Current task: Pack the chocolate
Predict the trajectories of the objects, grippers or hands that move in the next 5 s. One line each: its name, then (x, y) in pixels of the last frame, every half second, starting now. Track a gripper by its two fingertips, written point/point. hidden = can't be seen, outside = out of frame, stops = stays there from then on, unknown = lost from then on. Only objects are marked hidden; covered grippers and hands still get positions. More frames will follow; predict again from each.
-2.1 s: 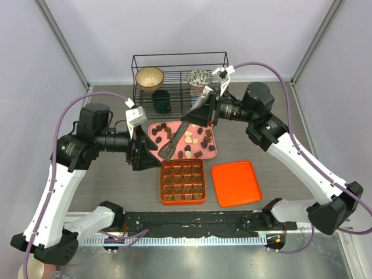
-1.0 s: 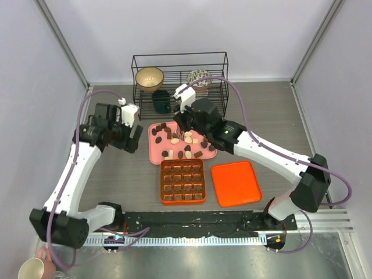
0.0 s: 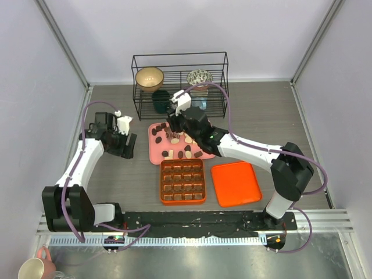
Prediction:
metal tongs: (173, 122) (176, 126) (177, 127) (176, 126) (176, 127) (177, 130) (173, 128) (169, 128) (165, 134) (158, 137) (154, 135)
robot's left gripper: (118, 151)/(133, 156) (115, 152)/(130, 157) (114, 153)/(129, 158) (113, 152)/(128, 157) (113, 153)/(128, 158) (113, 154)/(128, 159) (113, 154)/(128, 159) (112, 153)/(128, 159) (110, 131)/(126, 135) (133, 115)/(149, 123) (138, 120)/(153, 130)
robot's right gripper: (168, 119)/(175, 115) (171, 124)/(179, 120) (172, 123)/(181, 119) (170, 122)/(178, 118) (173, 128)/(180, 124) (174, 130)/(181, 126) (166, 125)/(173, 121) (165, 122)/(172, 118) (158, 129)/(165, 124) (151, 136)/(157, 130) (147, 136)/(152, 129)

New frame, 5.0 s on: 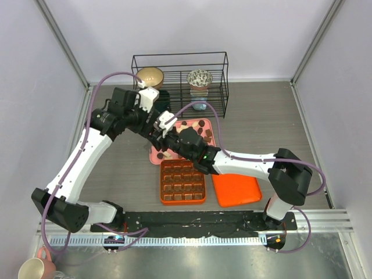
metal tongs: (153, 135) (152, 137) (154, 138) (158, 138) (165, 131) (168, 128) (166, 129) (165, 130) (165, 130) (166, 128) (168, 127)
robot's left gripper: (138, 120)/(153, 130) (136, 122)/(150, 133) (132, 123)/(146, 133) (120, 117)/(139, 127) (114, 136)/(133, 142) (115, 141)/(134, 146) stops
robot's right gripper: (147, 136)/(152, 129) (144, 139)/(149, 133) (143, 138)/(146, 134) (147, 137)/(150, 133) (160, 126)/(163, 123) (161, 122)/(167, 117) (158, 123)/(165, 118) (157, 124)/(164, 119) (157, 124)/(163, 119) (156, 121)/(162, 116) (159, 122)/(164, 118)

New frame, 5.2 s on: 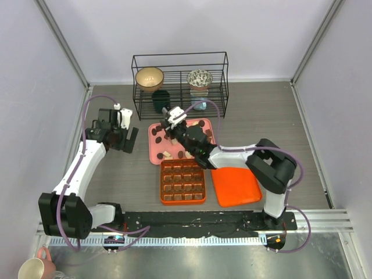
metal tongs: (169, 126) (170, 136) (164, 147) (159, 143) (153, 140) (152, 140) (154, 138) (155, 138) (157, 139) (157, 141) (155, 143)
white oval chocolate: (174, 141) (171, 151) (170, 166) (169, 167) stops
robot's right gripper: (161, 120)/(165, 116) (159, 133)/(163, 128) (155, 147)/(159, 142) (152, 148)/(158, 139) (143, 135)/(149, 127) (144, 135)/(150, 129) (146, 132)/(152, 126) (147, 132)/(153, 126) (149, 135)/(155, 130) (149, 138)/(155, 132) (146, 144)/(152, 137)

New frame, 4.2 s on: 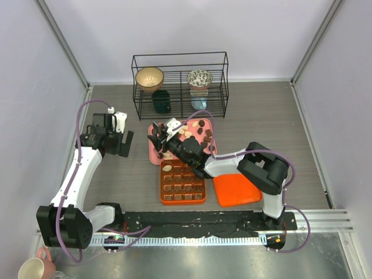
metal tongs: (158, 139) (156, 142) (154, 145) (152, 143) (152, 142) (161, 136) (172, 128) (176, 125) (179, 123) stops
robot's left gripper: (107, 146)/(126, 151) (107, 146)/(127, 151) (105, 144)/(126, 150) (105, 146)/(125, 151) (104, 141)/(125, 146) (121, 136)/(137, 145) (143, 133)/(147, 150) (159, 136)/(158, 158) (167, 145)/(165, 157) (170, 153)/(170, 153) (165, 152)/(165, 152)
robot's right gripper: (148, 136)/(154, 130) (149, 142)/(155, 135) (144, 145)/(149, 138) (137, 146)/(142, 139) (140, 143)/(145, 135) (151, 135)/(157, 128) (164, 122)/(169, 115) (169, 118)/(173, 111) (171, 118)/(173, 111) (169, 116)/(171, 109) (170, 131)/(177, 115)

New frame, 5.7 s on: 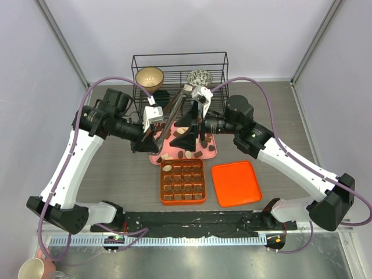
metal tongs: (172, 119) (174, 122) (179, 124) (179, 124) (178, 123) (177, 121) (176, 120) (176, 121) (177, 120) (177, 118) (174, 118)
robot's left gripper: (159, 150)/(159, 150) (163, 155)/(163, 155) (166, 156)/(166, 157) (166, 156)/(166, 157) (166, 156)/(166, 156) (165, 155)/(165, 155) (166, 153)/(166, 153) (166, 154)/(166, 154) (165, 155)/(165, 155) (146, 140)/(155, 158) (133, 134)/(148, 154)
robot's right gripper: (170, 142)/(174, 124) (180, 124)/(185, 103) (184, 124)/(183, 101) (178, 127)/(176, 108) (173, 129)/(172, 116) (172, 127)/(171, 120) (173, 126)/(172, 121) (171, 124)/(170, 118) stops

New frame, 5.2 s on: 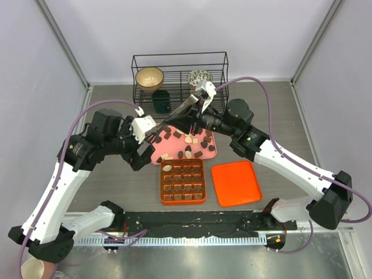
metal tongs: (173, 118) (170, 113) (168, 110) (166, 109) (164, 108) (166, 109) (171, 115) (176, 119) (178, 118) (175, 114) (173, 113)
robot's left gripper: (138, 140)/(151, 160) (138, 128)/(153, 148) (142, 138)/(149, 151) (138, 138)/(143, 148) (136, 137)/(141, 147) (137, 138)/(142, 148) (132, 132)/(143, 154) (118, 131)/(135, 141) (123, 136)/(142, 140) stops
robot's right gripper: (167, 120)/(169, 117) (162, 116)/(163, 114) (159, 117)/(160, 115) (156, 118)/(157, 116) (153, 117)/(154, 115) (151, 116)/(152, 114) (158, 117)/(160, 114) (171, 119)/(174, 116) (172, 119)/(175, 117) (169, 108)/(173, 106) (165, 110)/(171, 106)

